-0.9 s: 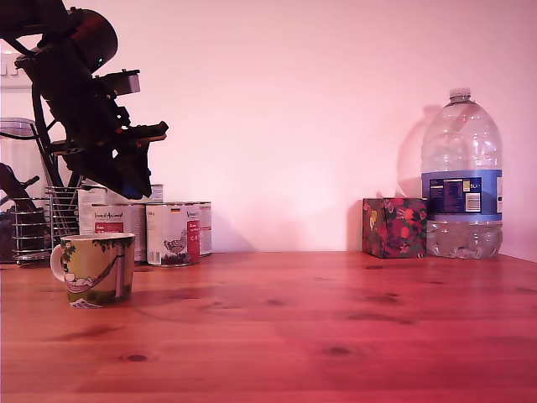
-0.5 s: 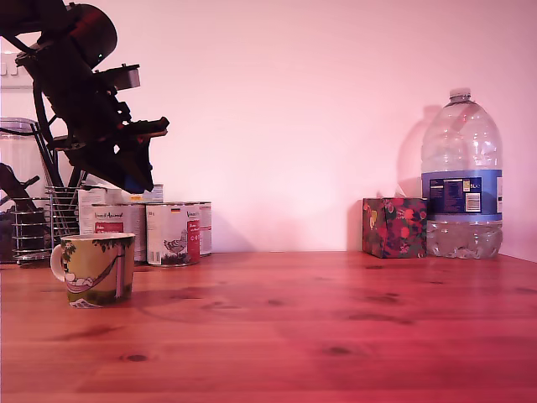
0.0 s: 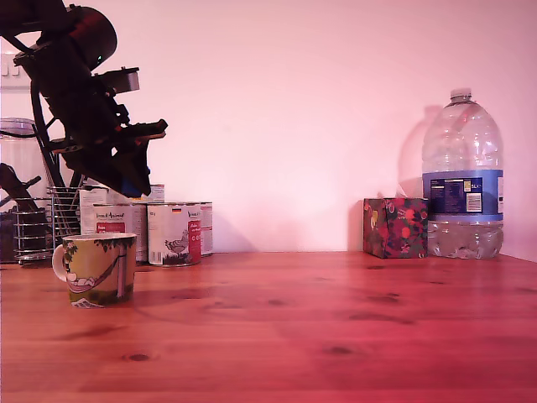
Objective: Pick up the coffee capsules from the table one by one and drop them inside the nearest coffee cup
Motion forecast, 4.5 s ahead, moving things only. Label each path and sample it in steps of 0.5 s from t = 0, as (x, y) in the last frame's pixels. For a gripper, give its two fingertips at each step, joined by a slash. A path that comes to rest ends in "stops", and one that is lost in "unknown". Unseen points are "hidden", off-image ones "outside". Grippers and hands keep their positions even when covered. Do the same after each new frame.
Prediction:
blue coffee capsule: (133, 186) (116, 161) (82, 168) (71, 170) (77, 181) (87, 201) hidden hidden hidden hidden
gripper: (134, 195)/(149, 194) (117, 174)/(133, 172) (70, 186)/(87, 185) (68, 184)/(86, 183) (90, 192)/(107, 191) (93, 220)/(110, 218) (89, 221)/(106, 220) (83, 218)/(109, 217) (74, 215)/(126, 213) (101, 196)/(110, 195)

